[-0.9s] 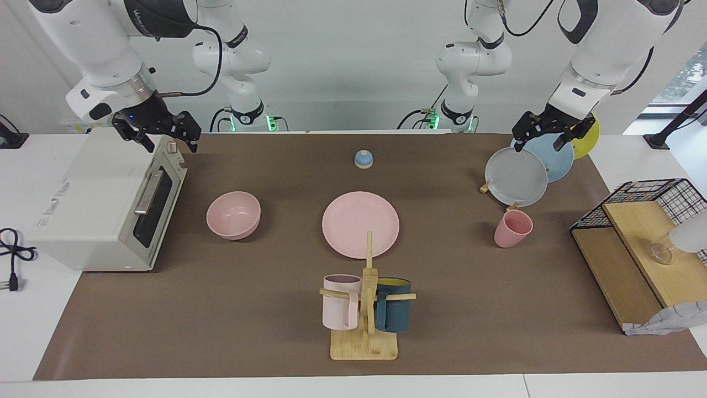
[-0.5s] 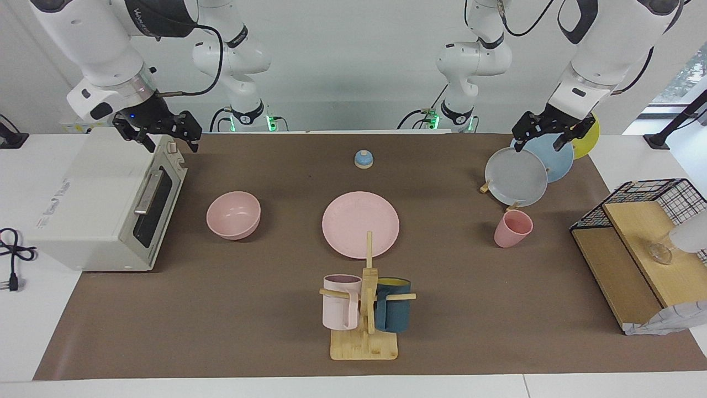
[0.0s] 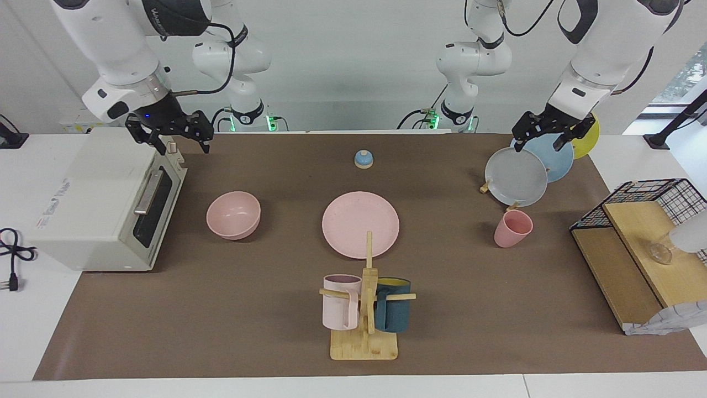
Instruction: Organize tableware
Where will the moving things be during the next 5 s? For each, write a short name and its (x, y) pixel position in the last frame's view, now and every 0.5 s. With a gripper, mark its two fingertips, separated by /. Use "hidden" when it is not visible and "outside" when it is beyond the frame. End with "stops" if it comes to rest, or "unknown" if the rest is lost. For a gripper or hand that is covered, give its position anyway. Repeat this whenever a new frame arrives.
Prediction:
pink bowl: (233, 214) (233, 214) (233, 214) (234, 214) (235, 214) (276, 208) (343, 215) (358, 219) stops
robot's left gripper: (520, 149)/(556, 148) (520, 149)/(556, 148) (520, 149)/(556, 148) (520, 149)/(556, 148) (520, 149)/(556, 148) (520, 149)/(556, 148) (520, 149)/(556, 148) (521, 150)/(557, 149) (509, 190)/(542, 188) (496, 223)/(527, 221) (491, 227)/(518, 225)
robot's right gripper: (165, 151)/(205, 150) (226, 199)/(261, 195) (244, 215)/(275, 212) (250, 215)/(271, 213) (258, 215)/(265, 214) (291, 207)/(292, 207) (378, 217)/(380, 217) (381, 220)/(382, 220) (371, 220)/(386, 220) (279, 211)/(316, 213) (178, 152)/(220, 155)

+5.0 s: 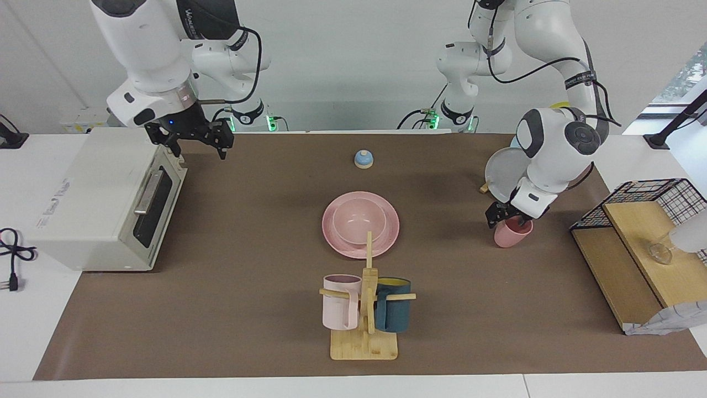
pink cup without handle: (513, 229) (510, 227) (473, 205) (393, 195) (362, 203) (358, 209) (357, 214) stops
robot's left gripper: (491, 227)/(519, 225) (498, 231)/(502, 231) (473, 205)/(475, 205) (364, 194)/(366, 193) (348, 206)/(349, 206) (346, 217)/(347, 217) (347, 220)/(350, 219) (338, 222)/(365, 213) (419, 188)/(452, 179) (518, 159)/(552, 156) (522, 146)/(556, 143)
robot's right gripper: (180, 155)/(222, 157) (160, 163)/(199, 163) (162, 159)/(201, 159) (167, 156)/(206, 156) (164, 156)/(203, 156) (156, 155)/(196, 155) stops

